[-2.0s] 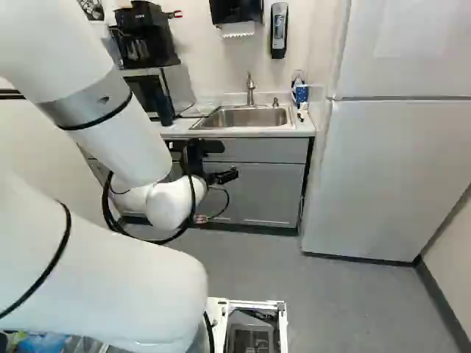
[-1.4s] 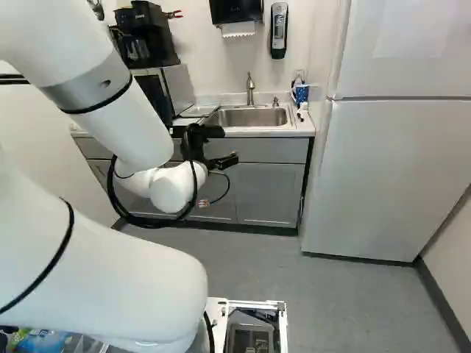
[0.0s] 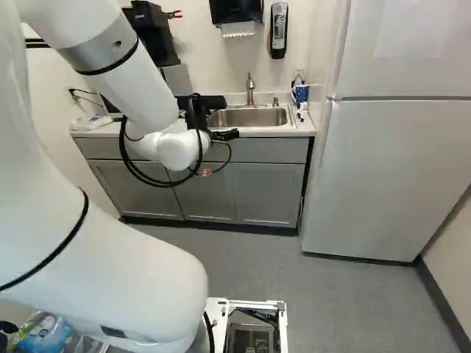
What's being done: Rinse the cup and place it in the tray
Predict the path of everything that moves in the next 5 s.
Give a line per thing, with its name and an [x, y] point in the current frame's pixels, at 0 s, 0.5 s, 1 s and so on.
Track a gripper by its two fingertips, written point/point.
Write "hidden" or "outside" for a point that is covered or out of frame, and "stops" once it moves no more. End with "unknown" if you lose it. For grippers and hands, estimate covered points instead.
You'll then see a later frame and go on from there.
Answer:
black gripper with orange tips: [199, 135]/[236, 132] [199, 129]/[237, 126] [199, 121]/[237, 119] [199, 114]/[237, 112] [199, 107]/[236, 105] [198, 102]/[236, 100] [198, 96]/[236, 94] [198, 90]/[235, 88] [197, 84]/[235, 82] [197, 78]/[234, 77] [197, 72]/[234, 71]

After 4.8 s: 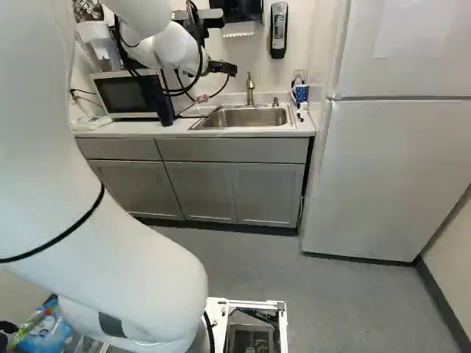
metal faucet handle: [249, 77] [249, 77] [249, 77] [249, 77] [249, 77] [250, 77] [250, 77] [248, 78] [246, 79] [250, 79] [261, 79]
black gripper with orange tips: [197, 74]/[234, 74] [197, 68]/[233, 68] [196, 65]/[233, 64] [196, 61]/[232, 60] stops

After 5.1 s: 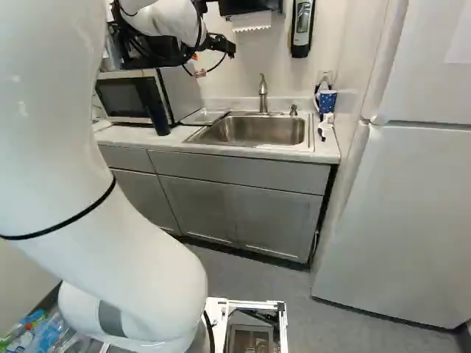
metal faucet handle: [263, 79] [273, 80] [283, 80] [290, 81] [285, 81] [280, 82] [274, 84] stops
black gripper with orange tips: [196, 60]/[232, 58] [196, 60]/[232, 58] [196, 60]/[232, 58] [196, 60]/[232, 58] [196, 60]/[232, 58] [196, 60]/[232, 58] [196, 60]/[232, 58] [197, 60]/[233, 58] [201, 61]/[237, 60] [210, 65]/[245, 65] [220, 71]/[254, 70]

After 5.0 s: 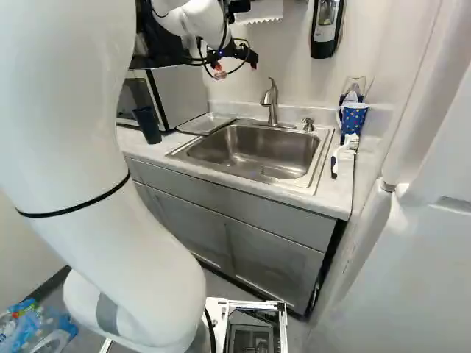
black gripper with orange tips: [220, 71]/[254, 70] [229, 74]/[263, 75] [234, 77]/[268, 79] [235, 78]/[269, 79] [235, 78]/[269, 80] [236, 81]/[269, 84] [238, 82]/[270, 84] [239, 82]/[271, 84] [240, 82]/[272, 84] [241, 79]/[273, 81] [241, 75]/[273, 76]

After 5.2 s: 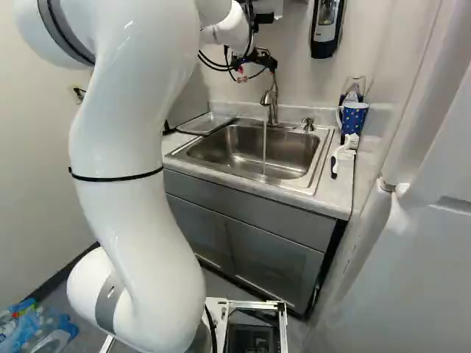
black gripper with orange tips: [241, 73]/[273, 74] [235, 73]/[267, 74] [224, 76]/[257, 77] [216, 85]/[249, 87] [210, 96]/[244, 99] [208, 106]/[242, 109] [211, 115]/[247, 119] [221, 118]/[258, 122] [221, 118]/[258, 123] [213, 115]/[250, 119] [201, 114]/[237, 117]

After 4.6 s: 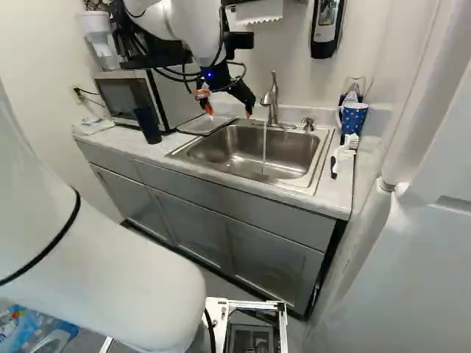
black gripper with orange tips: [212, 115]/[248, 118] [199, 114]/[235, 117] [185, 114]/[222, 116] [171, 115]/[209, 115] [158, 116]/[196, 115] [145, 117]/[184, 116] [136, 118]/[175, 116] [126, 118]/[166, 116] [122, 121]/[161, 119] [126, 127]/[164, 124] [130, 131]/[167, 128]

